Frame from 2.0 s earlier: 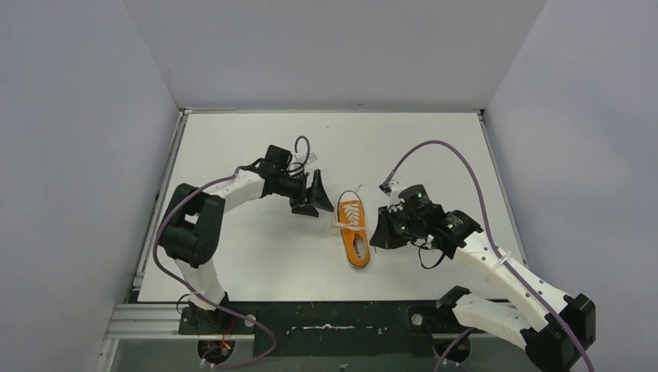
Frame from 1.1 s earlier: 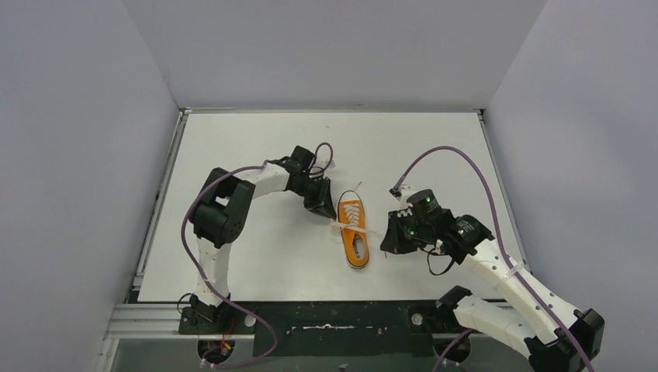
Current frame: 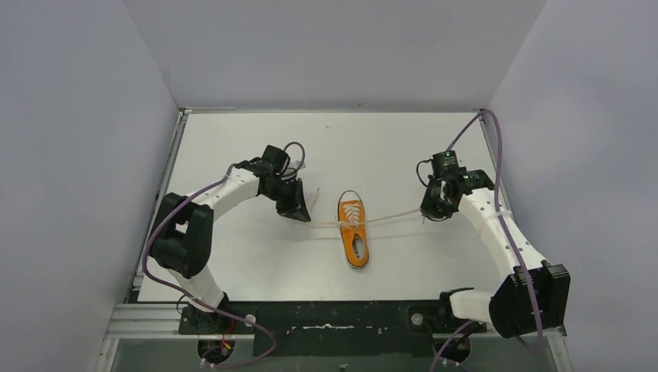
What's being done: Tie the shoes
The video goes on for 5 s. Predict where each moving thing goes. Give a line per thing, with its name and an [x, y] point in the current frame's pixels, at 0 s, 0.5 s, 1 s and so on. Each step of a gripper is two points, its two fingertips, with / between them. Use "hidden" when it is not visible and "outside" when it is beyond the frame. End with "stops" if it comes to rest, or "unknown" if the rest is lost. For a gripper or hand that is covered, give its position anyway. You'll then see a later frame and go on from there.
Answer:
white shoelace: [360, 218] [366, 228] [366, 228] [361, 231] [360, 230] [360, 230] [361, 231] [356, 221] [348, 211] [345, 216] [341, 218]
robot's left gripper: [309, 220]/[309, 220] [300, 237]/[300, 237] [300, 239]/[300, 239] [300, 225]/[311, 230] [318, 228]/[326, 236] [335, 229]/[338, 232] [337, 230]/[337, 230] [350, 221]/[350, 221] [347, 219]/[347, 219] [356, 227]/[356, 227] [354, 233]/[354, 233]
robot's right gripper: [426, 215]/[426, 215] [456, 230]/[456, 230] [465, 233]/[465, 233] [413, 209]/[441, 209] [408, 208]/[433, 217] [417, 215]/[438, 230] [421, 218]/[435, 231] [417, 203]/[417, 203] [339, 178]/[339, 178] [317, 220]/[317, 220] [322, 220]/[322, 220]

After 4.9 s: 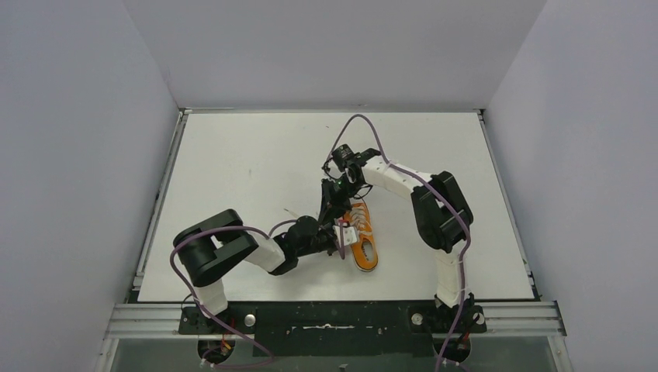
white shoelace: [341, 218] [341, 216] [341, 218] [342, 220] [337, 225] [337, 225] [337, 225] [337, 225] [337, 225] [347, 230] [352, 235]
robot's left gripper: [354, 233]/[354, 233] [350, 232]/[350, 232] [350, 235]/[350, 235] [348, 236]/[348, 236] [346, 222]/[346, 222] stops
robot's right gripper: [321, 224]/[321, 224] [324, 202]/[324, 202] [310, 229]/[314, 230] [340, 184]/[353, 188] [361, 226]/[375, 225] [320, 255]/[330, 241] [315, 250]/[314, 233] [313, 238]/[312, 231] [311, 240]/[311, 240] [359, 231]/[359, 231] [393, 247]/[393, 247]

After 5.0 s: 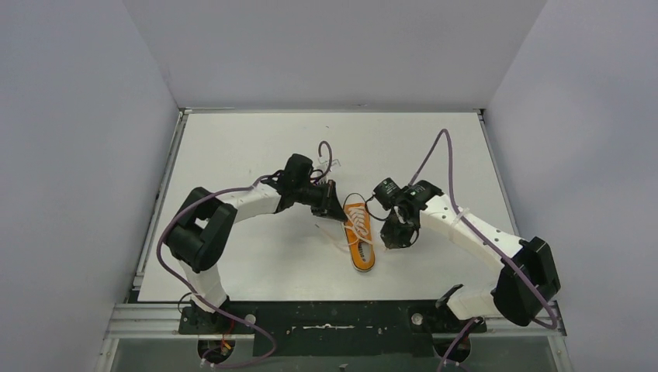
robot's left gripper: [346, 219]/[346, 219] [347, 223]/[347, 223] [346, 226]/[346, 226] [346, 227]/[346, 227] [344, 251]/[344, 251] [350, 215]/[357, 221] [358, 226]/[363, 228] [357, 230]/[361, 232] [355, 222]/[361, 225] [358, 232]/[360, 233] [356, 234]/[360, 237]
robot's right gripper: [390, 246]/[390, 246] [386, 249]/[400, 249] [366, 238]/[376, 234] [370, 238]/[370, 238] [371, 242]/[371, 242] [370, 242]/[370, 242] [370, 242]/[370, 242] [369, 238]/[369, 238] [369, 239]/[369, 239] [369, 238]/[369, 238] [367, 233]/[367, 233]

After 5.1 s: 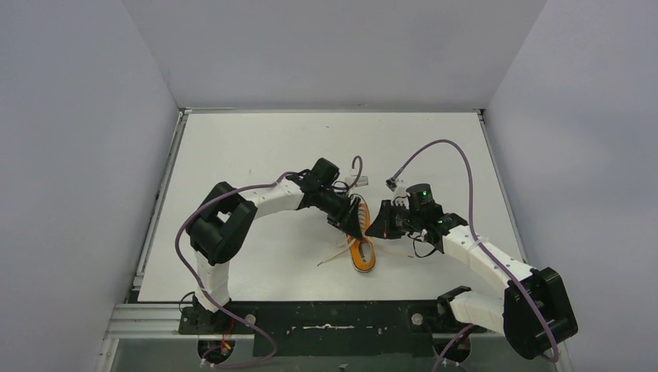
robot's right gripper: [367, 233]/[367, 233] [367, 235]/[371, 235] [363, 230]/[366, 230] [365, 229]/[365, 229] [362, 228]/[362, 228] [364, 229]/[371, 229] [375, 219]/[379, 218] [372, 227]/[374, 227] [365, 228]/[367, 228] stops

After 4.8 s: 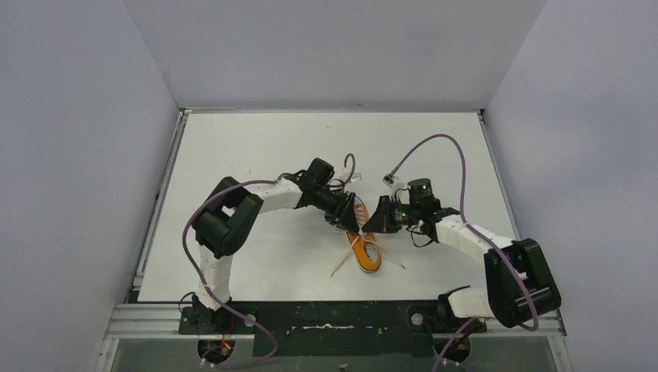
white shoelace: [363, 239] [362, 237] [363, 236] [362, 235] [361, 237] [360, 238] [359, 236] [358, 230] [354, 228] [349, 228] [343, 227]
robot's left gripper: [355, 231]/[358, 232] [347, 227]/[348, 227] [345, 231]/[345, 231] [338, 241]/[338, 241] [332, 246]/[332, 246] [326, 252]/[326, 252] [322, 248]/[322, 248] [322, 233]/[322, 233] [320, 232]/[320, 232] [320, 233]/[320, 233] [319, 239]/[319, 239]
robot's right gripper: [364, 229]/[364, 229] [367, 229]/[367, 229] [373, 221]/[373, 221] [380, 221]/[380, 221] [390, 229]/[390, 229] [394, 229]/[394, 229] [394, 229]/[394, 229] [394, 211]/[394, 211] [384, 211]/[384, 211] [368, 207]/[368, 207] [349, 207]/[349, 207]

